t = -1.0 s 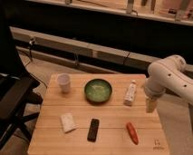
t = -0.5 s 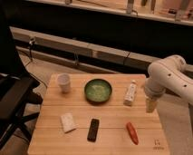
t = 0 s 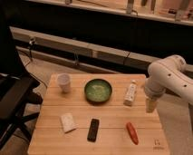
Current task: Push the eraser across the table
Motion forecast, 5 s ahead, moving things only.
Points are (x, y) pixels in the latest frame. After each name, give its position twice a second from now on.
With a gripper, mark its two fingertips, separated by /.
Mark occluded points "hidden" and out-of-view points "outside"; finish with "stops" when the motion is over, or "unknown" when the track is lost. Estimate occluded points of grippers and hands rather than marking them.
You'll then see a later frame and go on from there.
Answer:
robot's right gripper: (149, 111)/(143, 90) (149, 112)/(143, 90) (148, 112)/(143, 90) (145, 112)/(139, 91) (144, 113)/(138, 91) (140, 114)/(133, 92) (135, 114)/(127, 93) (133, 115)/(124, 94) (129, 116)/(119, 95) (124, 116)/(114, 96) (121, 117)/(111, 97)

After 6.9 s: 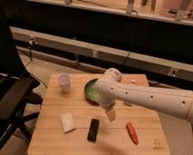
robot's right gripper: (111, 120)/(98, 103) (110, 121)/(97, 104) (108, 121)/(96, 106) (107, 121)/(103, 115) (105, 124)/(104, 123) (104, 128)/(103, 127) (102, 126)/(101, 125) (100, 127)/(100, 126) (100, 127)/(99, 126) stops

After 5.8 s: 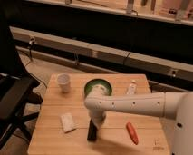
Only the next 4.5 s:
black eraser: (93, 130) (93, 130) (92, 131) (92, 131) (92, 131) (91, 132) (86, 134) (81, 136) (78, 137) (74, 138)
white sponge: (68, 123) (68, 123) (68, 123) (68, 123) (68, 123) (68, 123) (68, 123) (67, 123) (65, 123) (63, 124)
robot's right gripper: (98, 127)/(97, 126) (98, 127)/(97, 126) (97, 127)/(96, 126) (97, 127)/(96, 126) (97, 127)/(96, 126) (96, 127)/(95, 126) (88, 129)/(87, 128) (86, 130)/(85, 129) (83, 131)/(82, 131) (76, 133)/(75, 132)

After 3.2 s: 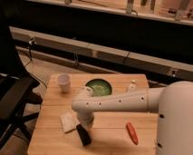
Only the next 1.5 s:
black eraser: (84, 135) (80, 136) (76, 138) (73, 139)
white sponge: (68, 123) (66, 123) (64, 123) (62, 124)
robot's right gripper: (87, 129)/(86, 128) (83, 131)/(82, 131) (79, 133)/(78, 132) (78, 132)/(77, 132)

